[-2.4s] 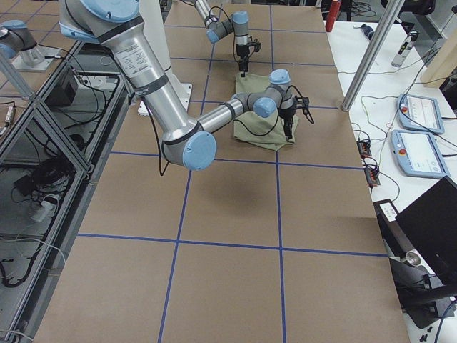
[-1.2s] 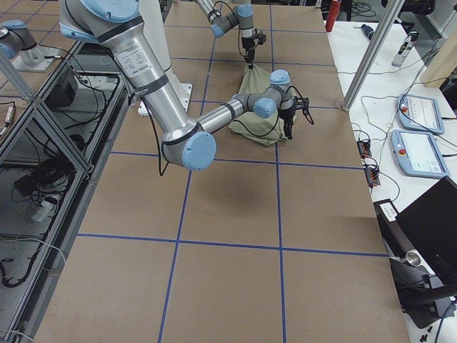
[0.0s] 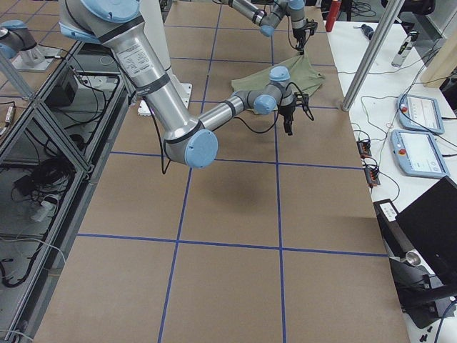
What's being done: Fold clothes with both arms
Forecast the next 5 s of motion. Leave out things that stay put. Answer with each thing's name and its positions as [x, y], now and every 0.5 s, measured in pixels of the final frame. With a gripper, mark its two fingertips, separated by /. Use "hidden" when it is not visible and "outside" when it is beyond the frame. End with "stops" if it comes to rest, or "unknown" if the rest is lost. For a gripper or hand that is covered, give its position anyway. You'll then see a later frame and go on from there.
olive green shirt: [281, 84] [281, 85] [282, 86] [282, 86] [282, 86] [282, 86] [282, 86] [281, 86] [275, 91] [267, 98] [261, 104]
robot's right gripper: [291, 121]/[290, 134] [296, 101]/[294, 113] [292, 93]/[291, 105] [286, 96]/[286, 106] [286, 100]/[286, 108] [285, 103]/[285, 109] [285, 106]/[285, 107] [282, 104]/[282, 104] [260, 106]/[260, 106] [241, 114]/[241, 114] [244, 123]/[244, 123]

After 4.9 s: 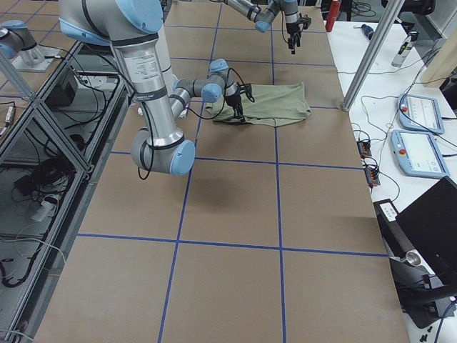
robot's right gripper: [243, 121]/[243, 122] [251, 116]/[251, 121] [257, 102]/[258, 112] [248, 106]/[250, 114] [241, 111]/[243, 119] [241, 121]/[245, 128] [244, 133]/[249, 139] [245, 144]/[251, 150] [259, 127]/[265, 135] [270, 114]/[275, 123] [269, 124]/[275, 132]

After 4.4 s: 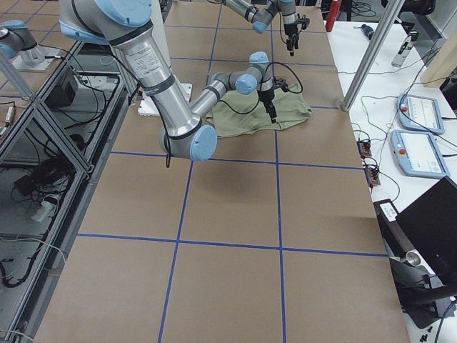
robot's left gripper: [297, 51]/[292, 57] [294, 53]/[290, 59] [294, 53]/[289, 59] [293, 52]/[288, 58] [293, 52]/[288, 58] [293, 52]/[288, 58] [292, 53]/[287, 59] [291, 53]/[287, 59] [290, 53]/[286, 58] [275, 55]/[273, 59] [246, 67]/[247, 68]
robot's right gripper: [268, 114]/[274, 123] [270, 120]/[275, 129] [273, 131]/[280, 138] [279, 122]/[287, 129] [273, 111]/[280, 119] [269, 113]/[276, 121] [266, 119]/[274, 127] [271, 128]/[280, 136] [279, 143]/[290, 150] [277, 119]/[284, 130] [258, 109]/[258, 125]

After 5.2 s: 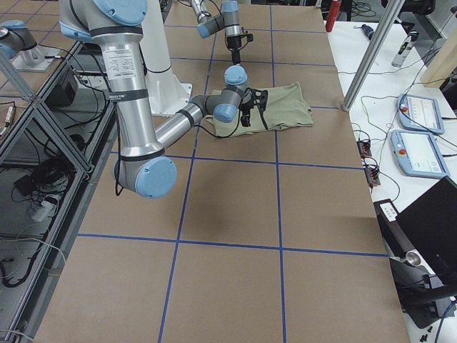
robot's left gripper: [237, 71]/[239, 72] [217, 84]/[221, 86] [214, 90]/[218, 91] [214, 92]/[218, 94] stops
robot's right gripper: [252, 109]/[249, 125] [245, 110]/[239, 125] [245, 109]/[238, 124] [244, 109]/[238, 124] [244, 109]/[238, 125] [244, 110]/[238, 125] [242, 110]/[236, 126] [235, 115]/[225, 128] [225, 113]/[213, 123] [223, 114]/[211, 123] [228, 117]/[216, 126]

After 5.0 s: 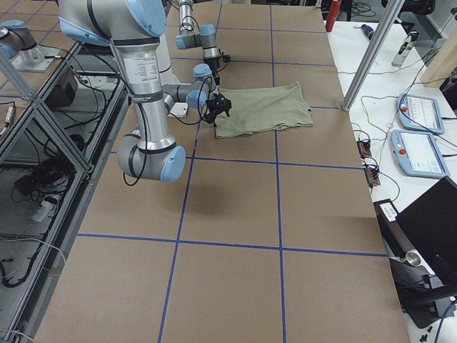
olive green shirt: [261, 110] [261, 110] [261, 110] [259, 109] [258, 108] [248, 105] [244, 105] [250, 107] [255, 109] stops
robot's left gripper: [217, 94]/[218, 94] [217, 94]/[218, 94] [217, 94]/[218, 94] [217, 94]/[218, 94] [216, 88]/[216, 88] [212, 73]/[212, 73] [225, 64]/[225, 64] [247, 65]/[247, 65] [262, 74]/[262, 75] [267, 84]/[267, 85] [267, 84]/[267, 86]
robot's right gripper: [228, 117]/[216, 126] [225, 117]/[213, 126] [224, 118]/[215, 125] [221, 121]/[220, 121] [221, 115]/[220, 116] [207, 92]/[207, 93] [212, 87]/[212, 87] [236, 88]/[236, 89] [258, 96]/[258, 96] [270, 109]/[270, 110] [273, 109]/[271, 112]

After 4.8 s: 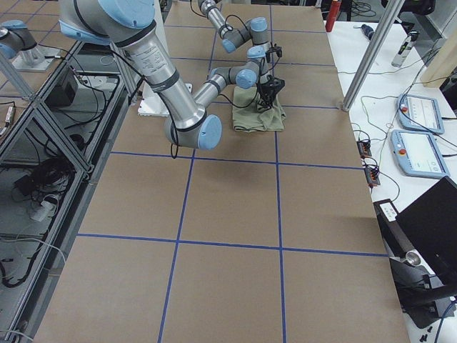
robot's left gripper: [267, 85]/[267, 86] [271, 78]/[271, 82] [274, 69]/[273, 75] [274, 69]/[273, 74] [274, 68]/[273, 74] [271, 70]/[270, 75] [259, 83]/[259, 88] [261, 87]/[263, 93] [270, 85]/[274, 92] [283, 79]/[287, 86] [286, 63]/[288, 69]
robot's right gripper: [271, 110]/[271, 111] [277, 104]/[273, 111] [266, 95]/[260, 107] [252, 105]/[250, 115] [268, 113]/[267, 123] [293, 119]/[290, 129] [301, 117]/[300, 128] [301, 115]/[300, 127] [299, 116]/[298, 127] [298, 118]/[297, 129] [301, 123]/[302, 135]

